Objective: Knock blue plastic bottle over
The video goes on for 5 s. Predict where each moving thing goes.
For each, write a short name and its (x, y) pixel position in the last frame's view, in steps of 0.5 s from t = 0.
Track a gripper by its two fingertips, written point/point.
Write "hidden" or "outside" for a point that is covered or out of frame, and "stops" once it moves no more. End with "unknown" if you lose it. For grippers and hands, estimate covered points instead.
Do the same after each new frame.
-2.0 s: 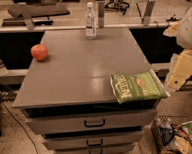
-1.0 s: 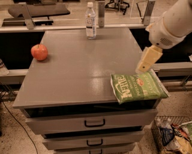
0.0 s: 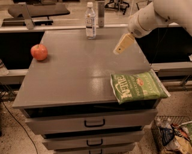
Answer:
clear plastic bottle: (91, 22) (91, 22) (91, 22) (91, 22) (91, 22) (91, 22) (91, 22) (91, 22) (90, 22) (89, 21) (90, 18)
robot gripper: (116, 53)/(118, 48) (111, 50)/(113, 45) (104, 45)/(106, 40) (94, 41)/(97, 37) (85, 37)/(88, 33) (84, 36)/(87, 32) (83, 36)/(86, 32) (81, 34)/(86, 30) (83, 31)/(86, 28) (85, 28)/(87, 25) (86, 26)/(87, 23)

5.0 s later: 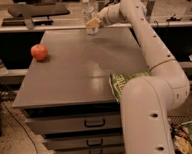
clear plastic bottle: (90, 18) (90, 19) (91, 22) (93, 27) (96, 35) (100, 39) (100, 42) (100, 45) (101, 47) stops
robot gripper: (86, 26)/(87, 23) (86, 26)/(88, 23) (89, 30)/(90, 26) (92, 36)/(94, 31) (97, 43)/(98, 37) (102, 47)/(103, 41) (103, 50)/(104, 44) (102, 52)/(104, 45) (103, 57)/(105, 46) (104, 55)/(105, 44) (108, 46)/(109, 37)

